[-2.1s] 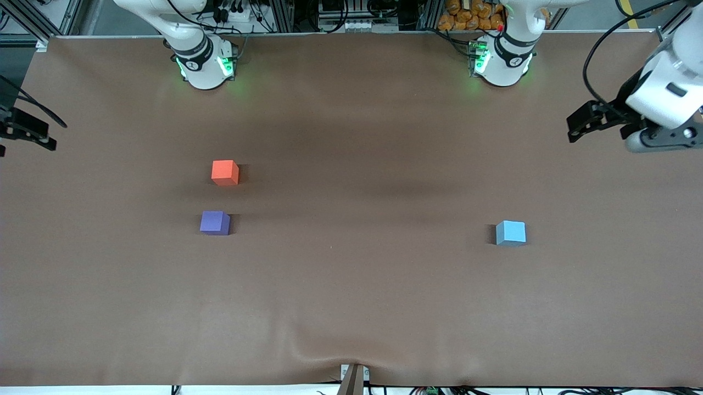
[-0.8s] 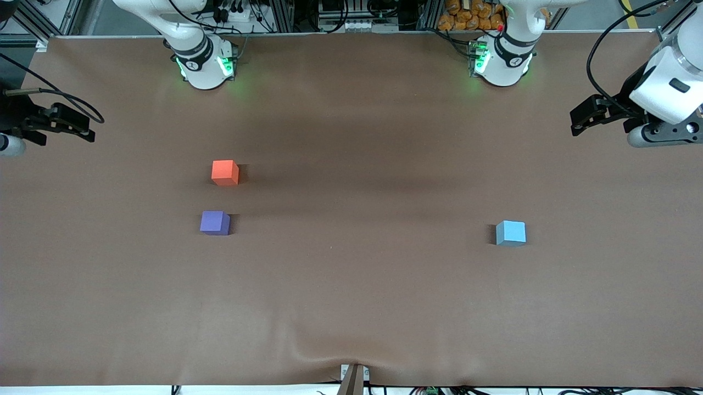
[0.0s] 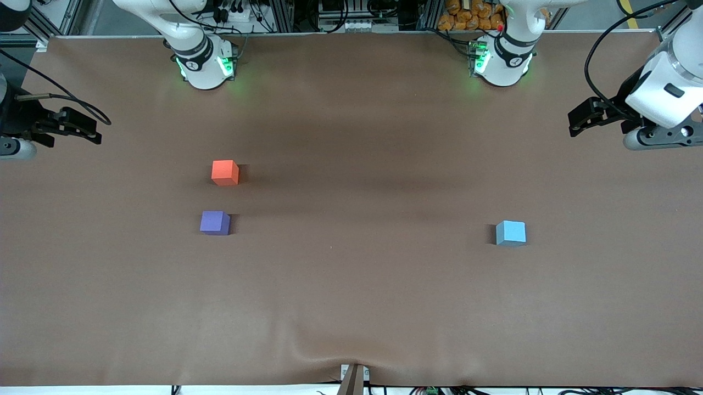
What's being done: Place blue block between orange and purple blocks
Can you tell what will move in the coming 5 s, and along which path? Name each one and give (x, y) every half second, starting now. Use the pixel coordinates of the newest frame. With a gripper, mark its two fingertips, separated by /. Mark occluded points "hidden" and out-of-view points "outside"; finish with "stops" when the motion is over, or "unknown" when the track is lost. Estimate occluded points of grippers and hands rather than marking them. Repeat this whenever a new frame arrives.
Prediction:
light blue block: (511, 233) (511, 233) (511, 233) (511, 233) (511, 233) (511, 233) (511, 233) (506, 233) (498, 233) (483, 233) (450, 229)
robot's left gripper: (573, 133)/(620, 130) (572, 144)/(618, 141) (561, 177)/(602, 174) (557, 206)/(593, 202) (538, 224)/(571, 221) (518, 230)/(549, 231) (502, 227)/(531, 230) (495, 229)/(523, 231) (492, 230)/(511, 232) (477, 227)/(497, 229) (435, 223)/(456, 221)

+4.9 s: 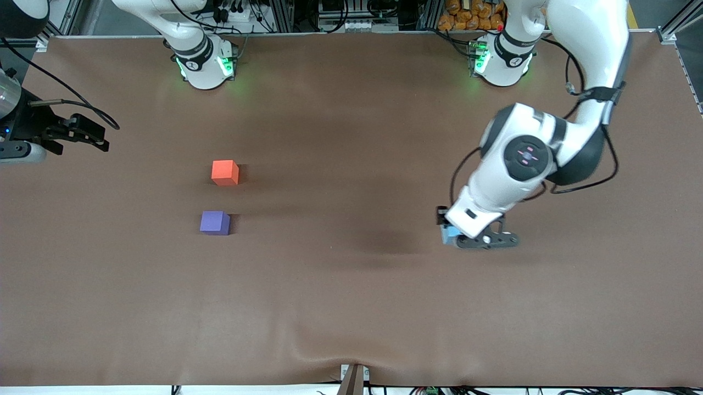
light blue block: (457, 232) (419, 219) hidden hidden (338, 199) (323, 195) stops
robot's left gripper: (445, 225)/(467, 224) (405, 214)/(426, 208) (382, 203)/(399, 192) (352, 210)/(364, 195) (337, 210)/(347, 195) (311, 197)/(323, 185) (302, 198)/(323, 181) (333, 211)/(360, 191) (451, 230)/(484, 211) (512, 229)/(552, 219) (523, 229)/(564, 222)
robot's right gripper: (63, 150)/(106, 147) (64, 152)/(107, 149) (71, 157)/(112, 154) (78, 158)/(119, 155) (91, 163)/(131, 160) (102, 164)/(141, 160) (112, 165)/(151, 164) (157, 160)/(193, 167) (225, 162)/(254, 179) (280, 174)/(302, 194) (302, 181)/(322, 200)

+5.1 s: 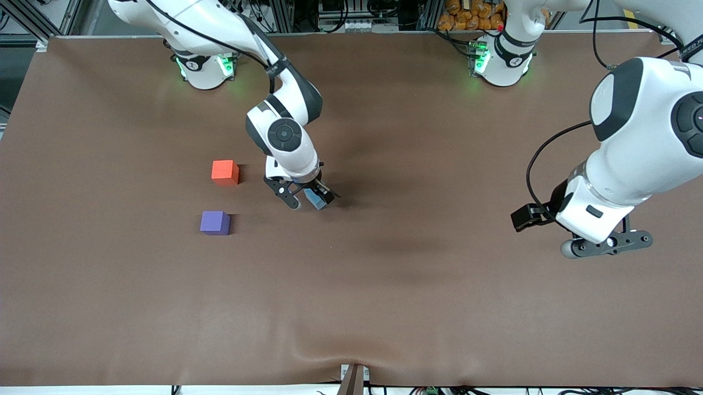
light blue block: (319, 194) (292, 190) (265, 185) (238, 183) (216, 188) (209, 195) (212, 196) (214, 197) stops
robot's left gripper: (518, 228)/(560, 222) (566, 208)/(609, 202) (590, 157)/(632, 153) (587, 149)/(631, 146) (586, 146)/(630, 143) (567, 141)/(613, 140) (576, 137)/(624, 140) (593, 138)/(641, 142) stops
robot's right gripper: (304, 180)/(324, 199) (312, 186)/(327, 202) (299, 180)/(311, 191) (220, 173)/(238, 178) (203, 185)/(221, 186) (197, 192)/(214, 193) (200, 192)/(216, 192) (203, 191)/(219, 191) (206, 194)/(222, 195) stops

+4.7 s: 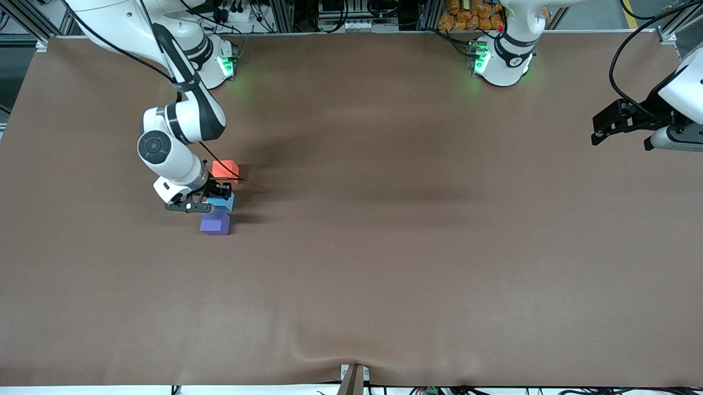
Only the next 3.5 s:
robot's right gripper: (209, 196)/(224, 197) (202, 196)/(222, 198) (189, 193)/(219, 197) (110, 185)/(153, 186) (44, 153)/(93, 149) (38, 135)/(87, 133) (27, 140)/(79, 136) (32, 142)/(83, 138)

